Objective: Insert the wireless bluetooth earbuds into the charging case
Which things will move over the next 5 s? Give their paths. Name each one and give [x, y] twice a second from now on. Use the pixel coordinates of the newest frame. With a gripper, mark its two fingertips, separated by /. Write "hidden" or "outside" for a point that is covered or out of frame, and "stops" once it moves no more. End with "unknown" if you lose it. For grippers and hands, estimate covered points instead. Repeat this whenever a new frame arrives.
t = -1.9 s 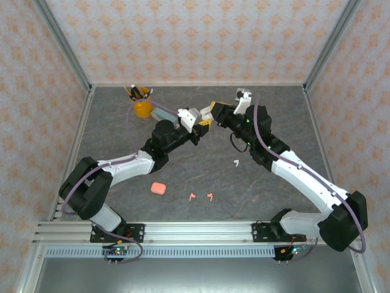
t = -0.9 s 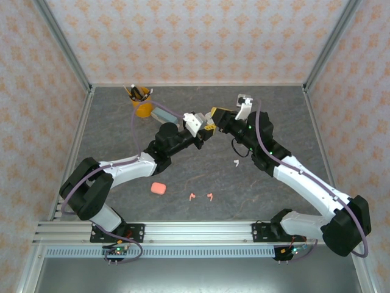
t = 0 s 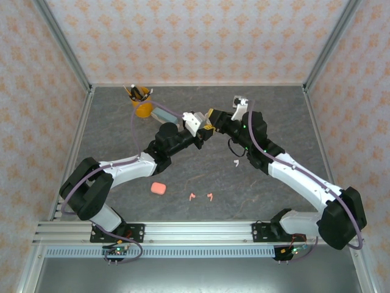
white charging case: [210, 118] [210, 118] [211, 119] [211, 119] [210, 118] [211, 119] [211, 119] [209, 118] [207, 119] [198, 122] [189, 126]
robot's left gripper: [212, 121]/[215, 124] [212, 121]/[215, 124] [212, 122]/[215, 125] [212, 122]/[215, 125] [211, 122]/[214, 125] [211, 122]/[214, 125] [211, 123]/[214, 126] [210, 124]/[213, 127] [205, 120]/[208, 123] [192, 125]/[195, 128] [186, 128]/[190, 132]
robot's right gripper: [211, 111]/[214, 111] [211, 112]/[214, 112] [211, 113]/[214, 114] [212, 115]/[215, 116] [210, 114]/[213, 115] [210, 116]/[213, 117] [209, 118]/[214, 119] [209, 119]/[219, 121] [229, 119]/[243, 123] [234, 140]/[252, 146] [236, 157]/[253, 159]

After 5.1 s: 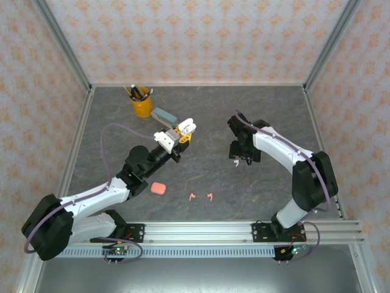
robot's right gripper: [236, 157]/[252, 159] [232, 162]/[244, 163] [231, 160]/[242, 161] [232, 160]/[240, 161] [233, 159]/[241, 160] [233, 160]/[240, 161] [233, 160]/[240, 161] [234, 161]/[241, 162] [235, 162]/[241, 162] [234, 161]/[239, 161] [230, 153]/[235, 153]

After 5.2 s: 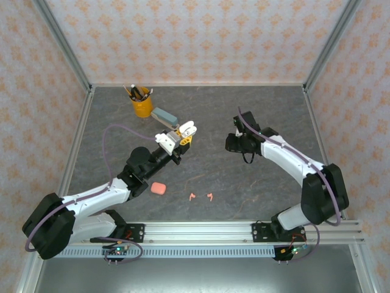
white charging case: [188, 129] [189, 130] [191, 129] [194, 127] stops
robot's left gripper: [187, 132]/[190, 136] [188, 133]/[192, 137] [190, 132]/[193, 135] [193, 129]/[196, 133] [194, 128]/[197, 132] stops
robot's right gripper: [229, 145]/[234, 146] [227, 126]/[232, 127] [212, 114]/[217, 114] [205, 113]/[209, 113] [201, 117]/[205, 115] [199, 119]/[203, 118] [198, 120]/[202, 118] [199, 121]/[203, 120] [200, 124]/[205, 122] stops

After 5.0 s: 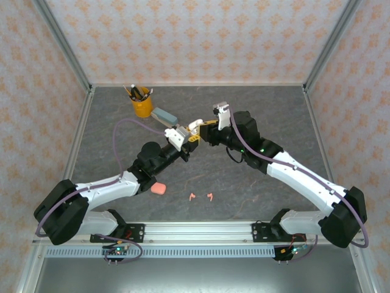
white charging case: [196, 128] [197, 127] [198, 126] [200, 129] [202, 134] [207, 135] [212, 132] [222, 134] [222, 144] [222, 143] hidden
white earbud: hidden hidden [202, 126] [205, 129] [207, 134] hidden hidden hidden hidden hidden hidden
robot's left gripper: [196, 130]/[199, 133] [197, 130]/[201, 133] [198, 129]/[201, 132] [200, 132]/[203, 135] [201, 135]/[204, 138] [205, 135]/[208, 138] [210, 131]/[213, 133] [220, 135]/[224, 136] [222, 145]/[225, 146] [217, 145]/[224, 146] [211, 145]/[224, 147]
robot's right gripper: [199, 126]/[204, 125] [199, 127]/[209, 123] [208, 116]/[223, 114] [198, 104]/[213, 103] [202, 123]/[212, 122] [215, 135]/[223, 134] [239, 128]/[249, 130] [247, 136]/[257, 140] [247, 138]/[259, 143] [246, 136]/[261, 143] [247, 136]/[263, 144]

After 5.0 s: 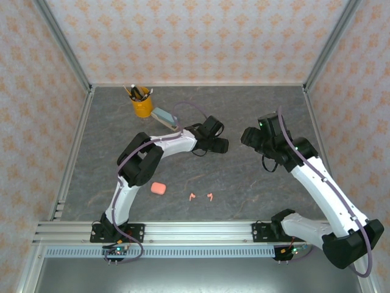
pink charging case: [158, 188] [158, 188] [158, 188] [158, 188] [158, 188] [158, 188] hidden hidden hidden [186, 167] [187, 168]
robot's left gripper: [210, 145]/[224, 147] [190, 130]/[207, 131] [142, 122]/[163, 116] [106, 128]/[123, 113] [98, 135]/[114, 119] [99, 136]/[114, 119] [100, 136]/[114, 119] [101, 136]/[115, 118] [110, 138]/[124, 122] [121, 142]/[136, 128] [124, 152]/[139, 138]
robot's right gripper: [247, 136]/[263, 144] [232, 144]/[248, 151] [184, 162]/[202, 166] [160, 173]/[178, 178] [153, 182]/[172, 186] [151, 185]/[168, 189] [154, 187]/[167, 190] [161, 185]/[173, 186] [177, 173]/[188, 172] [183, 167]/[194, 166] [183, 169]/[198, 167]

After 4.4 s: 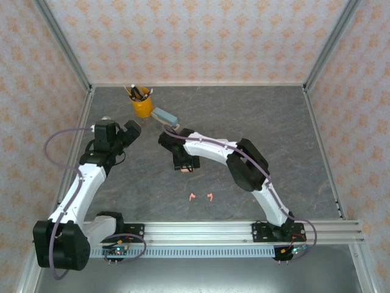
pink charging case: [186, 167] [187, 168] [188, 168] [188, 168] [189, 168] [194, 163] [193, 155] [176, 150] [168, 148] stops
robot's left gripper: [120, 142]/[135, 127] [124, 150]/[139, 136] [126, 156]/[142, 142] [129, 157]/[145, 144] [131, 159]/[148, 147] [136, 163]/[151, 151] [151, 161]/[166, 152] [165, 159]/[180, 156] [157, 153]/[173, 149] [129, 146]/[144, 135] [125, 148]/[139, 134]
robot's right gripper: [183, 167]/[194, 166] [182, 169]/[197, 167] [182, 169]/[198, 168] [183, 169]/[197, 168] [184, 168]/[196, 168] [190, 162]/[201, 163] [189, 151]/[200, 155] [187, 148]/[196, 152] [187, 148]/[197, 154] [175, 144]/[190, 149] [166, 150]/[182, 151]

